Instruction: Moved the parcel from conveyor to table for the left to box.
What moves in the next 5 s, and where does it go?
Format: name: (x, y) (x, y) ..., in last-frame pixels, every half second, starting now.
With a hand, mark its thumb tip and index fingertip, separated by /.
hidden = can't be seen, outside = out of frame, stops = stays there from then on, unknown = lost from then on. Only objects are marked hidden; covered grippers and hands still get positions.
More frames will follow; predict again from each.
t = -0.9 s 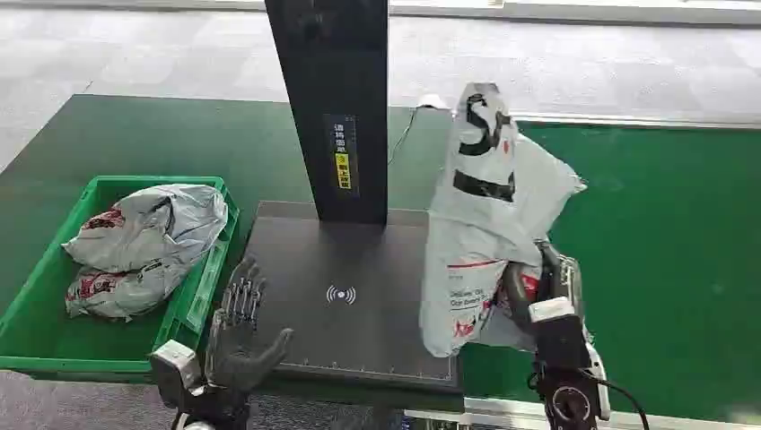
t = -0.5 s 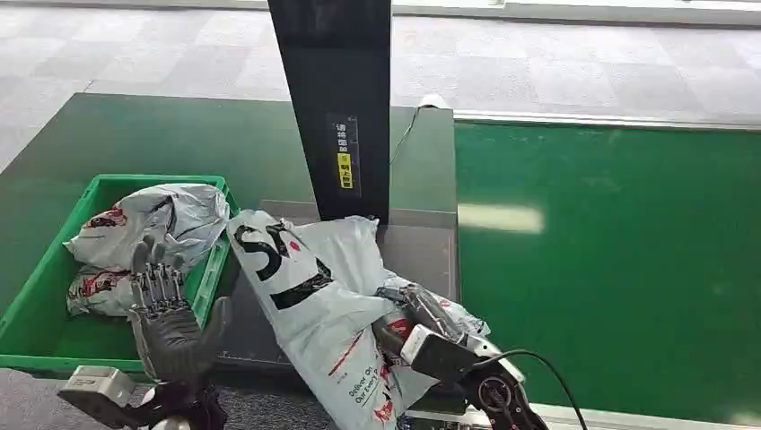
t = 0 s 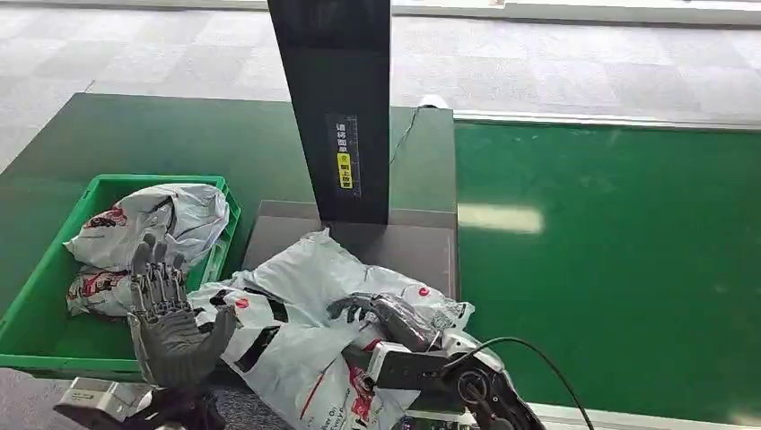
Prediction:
large grey SF plastic parcel: (325, 330) (323, 334) (325, 333) (329, 331) (328, 333) (294, 333) (214, 303) (135, 274) (72, 223) (40, 204) (34, 204)
left robot hand: (228, 309)/(180, 254) (332, 359)/(298, 260) (364, 380)/(350, 299) (384, 388)/(385, 323) (367, 380)/(366, 337) (278, 349)/(270, 312) (163, 344)/(143, 302) (78, 346)/(57, 300) (22, 296)/(12, 252) (12, 228)/(6, 193) (14, 197)/(13, 167)
right robot hand: (347, 352)/(329, 310) (356, 349)/(348, 265) (361, 346)/(359, 262) (365, 343)/(367, 260) (368, 345)/(372, 261) (374, 346)/(378, 257) (374, 341)/(379, 255) (372, 337)/(377, 253) (370, 336)/(375, 252) (369, 341)/(373, 258) (369, 346)/(372, 264)

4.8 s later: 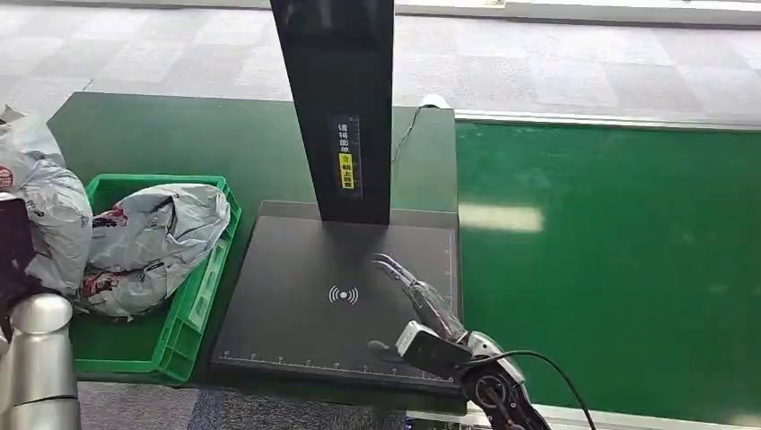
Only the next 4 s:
large grey SF plastic parcel: (24, 204) (49, 202) (60, 195) (69, 186) (78, 185) (90, 209) (73, 211) (75, 226) (78, 231)
left robot hand: (12, 196)/(6, 166) (18, 199)/(23, 168) (12, 203)/(22, 170) (4, 208)/(18, 172) (4, 207)/(24, 173) (11, 210)/(42, 186) (2, 214)/(21, 181) (21, 209)/(24, 196) outside
right robot hand: (369, 344)/(372, 263) (370, 349)/(371, 267) (370, 349)/(372, 268) (370, 348)/(372, 267) (369, 346)/(372, 264) (369, 344)/(372, 263) (367, 344)/(369, 264) (360, 344)/(363, 263) (356, 337)/(357, 256)

